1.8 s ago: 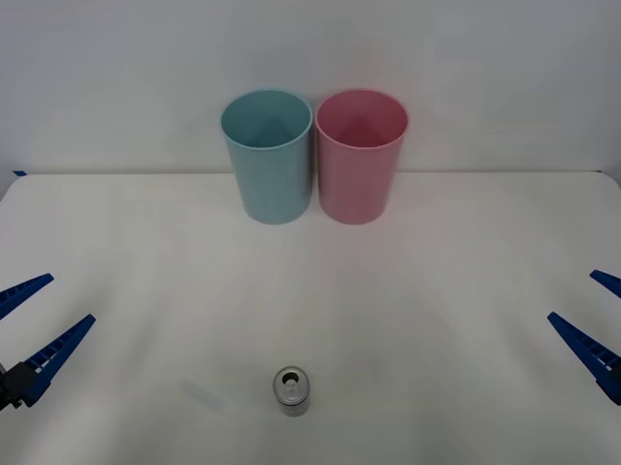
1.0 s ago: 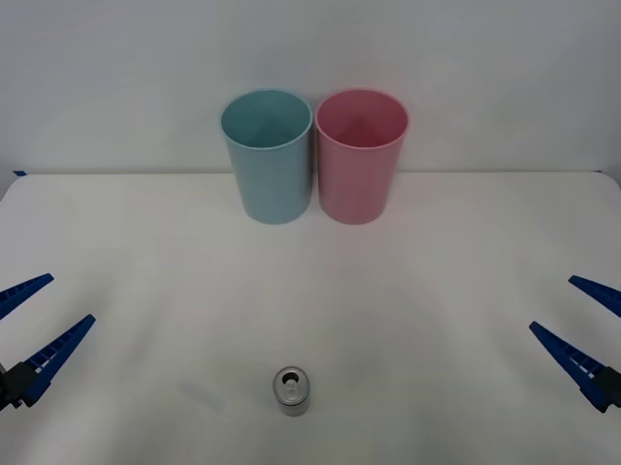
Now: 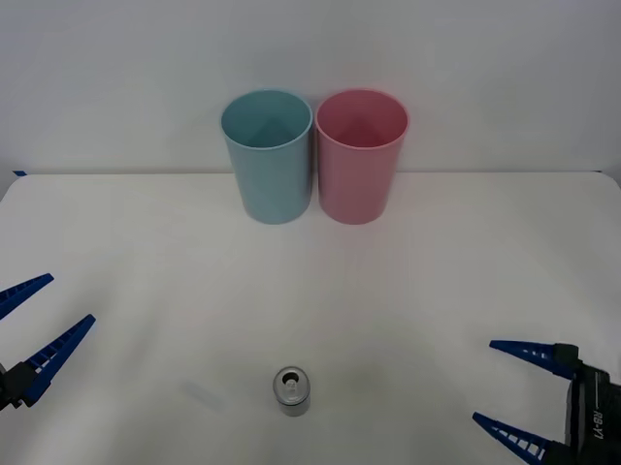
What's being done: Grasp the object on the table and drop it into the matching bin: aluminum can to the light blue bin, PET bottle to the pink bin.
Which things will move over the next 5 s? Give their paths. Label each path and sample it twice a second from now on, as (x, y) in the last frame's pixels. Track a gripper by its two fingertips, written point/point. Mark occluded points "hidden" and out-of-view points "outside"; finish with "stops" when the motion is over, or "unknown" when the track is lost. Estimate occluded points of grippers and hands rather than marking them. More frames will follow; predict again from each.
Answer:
aluminum can: (292, 391) (292, 391) (292, 391) (292, 391) (292, 391) (292, 391) (292, 391) (292, 391) (292, 390) (306, 385) (328, 365)
robot's right gripper: (480, 414)/(495, 348) (442, 443)/(449, 368) (391, 435)/(406, 363) (350, 433)/(367, 364) (316, 434)/(336, 366) (287, 428)/(311, 362) (266, 423)/(293, 359) (272, 409)/(287, 372) (278, 392)/(280, 387) (288, 386)/(290, 381) (311, 367)/(313, 362)

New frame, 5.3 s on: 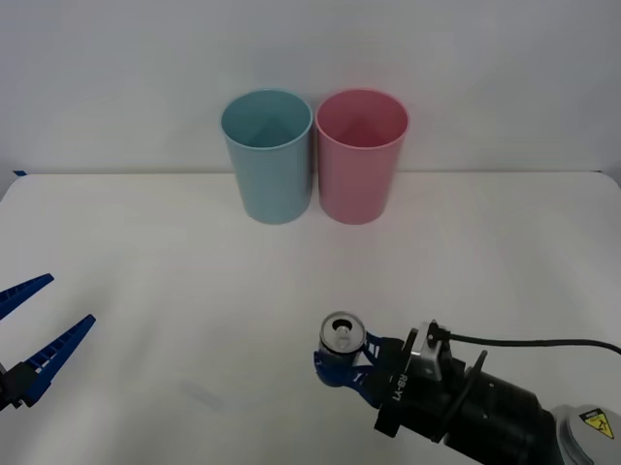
aluminum can: (341, 349) (357, 285) (362, 217) (343, 160) (317, 104) (290, 78) (270, 70) hidden hidden hidden hidden
robot's right gripper: (320, 344)/(322, 340) (336, 279)/(339, 275) (341, 209)/(344, 205) (322, 155)/(325, 152) (302, 104)/(306, 101) (279, 70)/(282, 68) (257, 63)/(260, 62) (249, 63)/(253, 62) (241, 65)/(266, 56) (225, 70)/(279, 52) (230, 89)/(284, 63)

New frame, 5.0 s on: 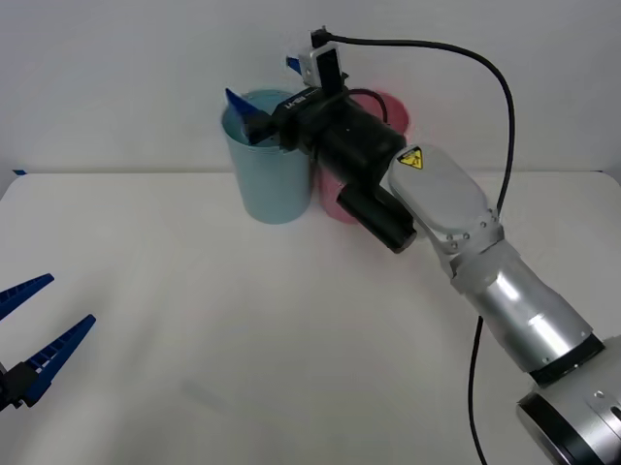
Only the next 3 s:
robot's right gripper: (230, 89)/(284, 63) (261, 132)/(312, 97) (307, 192)/(352, 148) (370, 243)/(407, 192) (439, 281)/(474, 231) (494, 322)/(529, 272) (525, 343)/(560, 299)

